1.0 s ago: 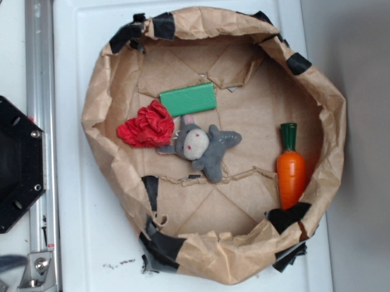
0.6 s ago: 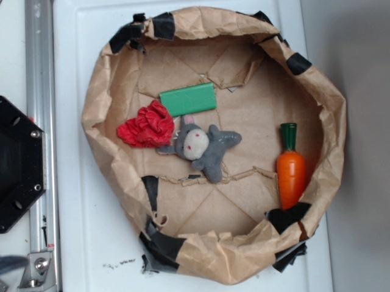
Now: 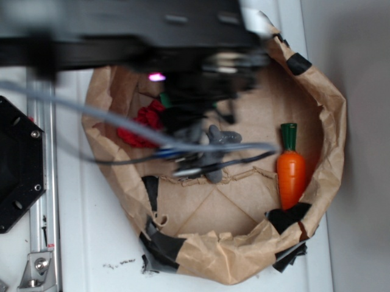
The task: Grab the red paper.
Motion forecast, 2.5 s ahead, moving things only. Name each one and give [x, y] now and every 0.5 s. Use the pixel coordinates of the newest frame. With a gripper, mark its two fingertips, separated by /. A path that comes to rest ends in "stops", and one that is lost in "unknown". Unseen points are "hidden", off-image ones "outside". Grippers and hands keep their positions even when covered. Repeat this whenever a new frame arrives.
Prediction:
crumpled red paper: [147, 126] [147, 126] [147, 126] hidden [144, 114] [188, 88]
black robot gripper: [186, 52]/[182, 103] [185, 62]/[181, 112] [154, 97]/[150, 147] [152, 112]/[150, 131] [152, 102]/[149, 120] [202, 72]/[199, 92]

